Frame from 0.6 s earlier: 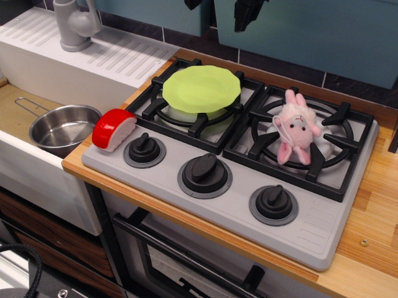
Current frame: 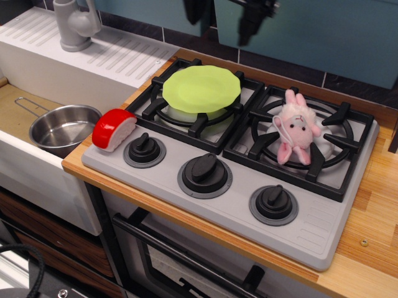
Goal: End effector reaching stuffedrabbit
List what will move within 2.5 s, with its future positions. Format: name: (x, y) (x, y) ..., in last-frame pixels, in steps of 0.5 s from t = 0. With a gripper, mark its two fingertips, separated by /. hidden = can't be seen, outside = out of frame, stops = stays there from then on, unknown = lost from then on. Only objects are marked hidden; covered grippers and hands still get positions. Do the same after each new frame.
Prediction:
black robot gripper: (193, 24)/(243, 46) (253, 48)/(302, 68) (256, 76)/(304, 93) (260, 111)/(310, 127) (268, 123)/(318, 139) (274, 128)/(323, 145)

